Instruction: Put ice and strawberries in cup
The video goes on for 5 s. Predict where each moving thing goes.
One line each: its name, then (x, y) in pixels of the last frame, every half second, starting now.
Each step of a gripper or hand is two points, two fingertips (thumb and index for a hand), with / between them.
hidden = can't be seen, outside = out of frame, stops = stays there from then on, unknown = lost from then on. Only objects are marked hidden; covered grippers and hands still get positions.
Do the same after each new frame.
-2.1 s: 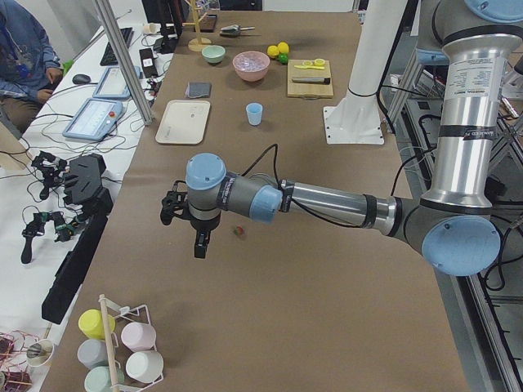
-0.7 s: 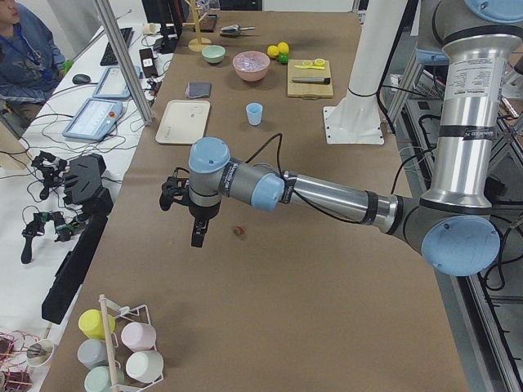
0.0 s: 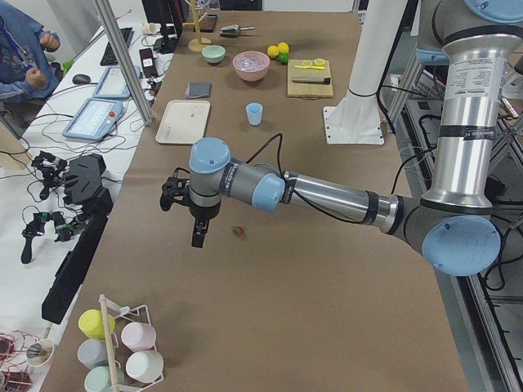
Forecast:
clear ice cube: (245, 66) (245, 66) (245, 66) (245, 66) (245, 66) (245, 66) (245, 66) (245, 66) (241, 60) (235, 50) (238, 61)
human hand on the left: (40, 72)/(45, 78) (29, 78)/(34, 85) (19, 84)/(24, 92) (17, 87)/(21, 95) (34, 81)/(38, 88) (52, 74)/(57, 79) (65, 69)/(70, 73) (65, 69)/(70, 72) (65, 64)/(71, 67) (67, 58)/(71, 60) (68, 58)/(72, 60)
human hand on the right: (44, 35)/(41, 42) (45, 48)/(45, 53) (45, 60)/(49, 64) (51, 57)/(56, 62) (57, 57)/(63, 61) (64, 56)/(71, 59) (68, 56)/(76, 58) (68, 56)/(76, 58) (69, 52)/(78, 53) (71, 47)/(80, 46) (77, 45)/(86, 42)
robot's left gripper: (198, 245)/(205, 219) (198, 242)/(205, 216) (196, 240)/(204, 214) (195, 237)/(203, 211) (193, 236)/(201, 210) (191, 235)/(199, 209) (188, 234)/(197, 208) (188, 235)/(197, 210) (190, 238)/(198, 212) (192, 240)/(200, 214) (192, 242)/(200, 216)
robot's right gripper: (253, 8)/(254, 2) (247, 5)/(249, 1) (240, 12)/(242, 9) (235, 37)/(237, 33) (241, 57)/(243, 51) (244, 65)/(246, 58) (246, 67)/(248, 61) (247, 68)/(247, 65) (243, 59)/(244, 57) (234, 47)/(235, 45) (237, 61)/(237, 59)

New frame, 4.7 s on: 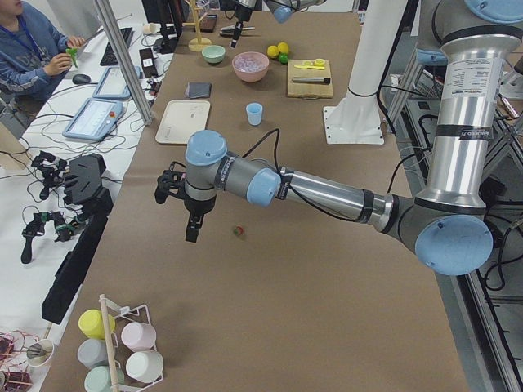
clear ice cube: (233, 47) (241, 68) (246, 82) (249, 92) (252, 102) (254, 107) hidden hidden hidden hidden hidden
human hand on the left: (67, 56)/(71, 58) (68, 59)/(73, 61) (69, 60)/(74, 63) (69, 60)/(74, 63) (69, 60)/(74, 63) (69, 61)/(74, 63) (69, 61)/(74, 63) (69, 62)/(74, 65) (68, 64)/(73, 67) stops
human hand on the right: (72, 45)/(81, 44) (79, 46)/(89, 41) (83, 46)/(93, 40) (84, 46)/(93, 40) (85, 46)/(94, 41) (85, 47)/(94, 41) (85, 47)/(95, 41) (85, 47)/(95, 42) (84, 48)/(95, 43) stops
robot's right gripper: (233, 49)/(234, 47) (239, 68)/(239, 66) (249, 87)/(248, 84) (252, 99)/(251, 96) (253, 107)/(252, 104) (255, 109)/(254, 105) (254, 106)/(252, 101) (247, 86)/(246, 80) (242, 65)/(242, 58) (244, 59)/(245, 51) (248, 72)/(249, 63)

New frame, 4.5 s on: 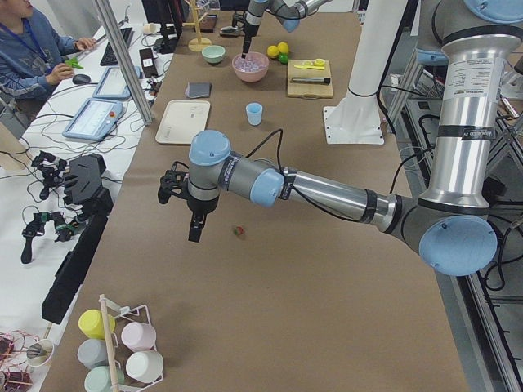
clear ice cube: (252, 69) (252, 69) (252, 69) (252, 69) (252, 69) (252, 69) (251, 68) (247, 64) (241, 59) (239, 59) (245, 73)
human hand on the left: (67, 65)/(73, 69) (68, 66)/(74, 69) (70, 66)/(76, 69) (71, 66)/(77, 69) (71, 66)/(77, 69) (72, 66)/(77, 69) (72, 66)/(78, 69) (64, 73)/(69, 76) (47, 86)/(51, 90) (32, 97)/(34, 102) (21, 100)/(21, 107)
human hand on the right: (84, 48)/(95, 45) (84, 49)/(95, 46) (85, 50)/(96, 48) (85, 51)/(96, 49) (85, 51)/(96, 49) (85, 51)/(96, 50) (85, 51)/(96, 50) (79, 55)/(89, 54) (67, 62)/(74, 63) (57, 67)/(63, 70) outside
robot's right gripper: (244, 59)/(245, 51) (249, 72)/(250, 63) (251, 71)/(252, 61) (252, 70)/(253, 60) (253, 74)/(255, 65) (253, 74)/(254, 66) (252, 71)/(253, 67) (248, 62)/(248, 59) (242, 54)/(243, 51) (237, 59)/(237, 56) (244, 74)/(244, 71)

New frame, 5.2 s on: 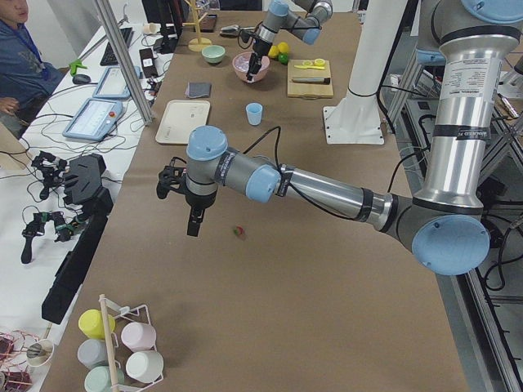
clear ice cube: (248, 79) (250, 88) (252, 97) (254, 104) hidden hidden hidden hidden hidden hidden hidden
human hand on the left: (16, 101)/(16, 109) (15, 103)/(16, 111) (13, 105)/(16, 112) (12, 107)/(16, 113) (12, 107)/(16, 113) (17, 98)/(21, 104) (28, 80)/(32, 85) (37, 68)/(42, 73) (40, 78)/(45, 83) (44, 88)/(49, 93) (34, 95)/(39, 102)
robot's right gripper: (249, 81)/(248, 79) (256, 93)/(255, 90) (257, 101)/(256, 98) (255, 107)/(253, 104) (256, 107)/(253, 101) (256, 102)/(252, 93) (250, 86)/(247, 78) (245, 72)/(244, 63) (244, 60)/(244, 51) (248, 59)/(249, 50) (252, 68)/(252, 58)

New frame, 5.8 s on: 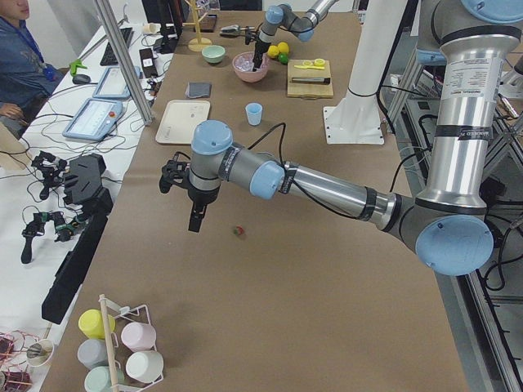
clear ice cube: (254, 69) (252, 66) (251, 64) (250, 68) (250, 74) (250, 81) (251, 90) (252, 99) (251, 102) hidden hidden
robot's right gripper: (255, 73)/(255, 64) (255, 71)/(255, 68) (252, 66)/(252, 63) (242, 61)/(242, 58) (241, 69)/(240, 66) (249, 83)/(248, 80) (253, 94)/(251, 91) (254, 103)/(252, 100) (252, 107)/(250, 103) (251, 108)/(249, 104) (254, 107)/(248, 98)

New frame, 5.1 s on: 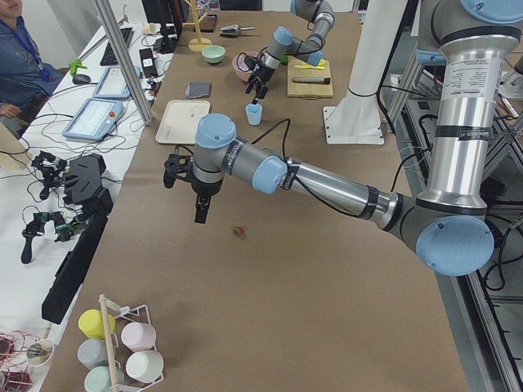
robot's left gripper: (200, 223)/(204, 197) (199, 206)/(205, 181) (205, 211)/(211, 188) (214, 212)/(219, 190) (212, 216)/(217, 194) (210, 215)/(215, 194) (209, 213)/(214, 192) (208, 212)/(214, 191) (208, 213)/(214, 191) (211, 215)/(217, 194) (214, 217)/(219, 196)
robot's right gripper: (254, 106)/(248, 97) (249, 93)/(243, 84) (241, 79)/(236, 70) (238, 67)/(234, 59) (233, 44)/(231, 37) (239, 34)/(239, 28) (242, 33)/(243, 26) (242, 22)/(244, 16) (242, 17)/(245, 12) (244, 18)/(247, 12) (247, 21)/(249, 14)

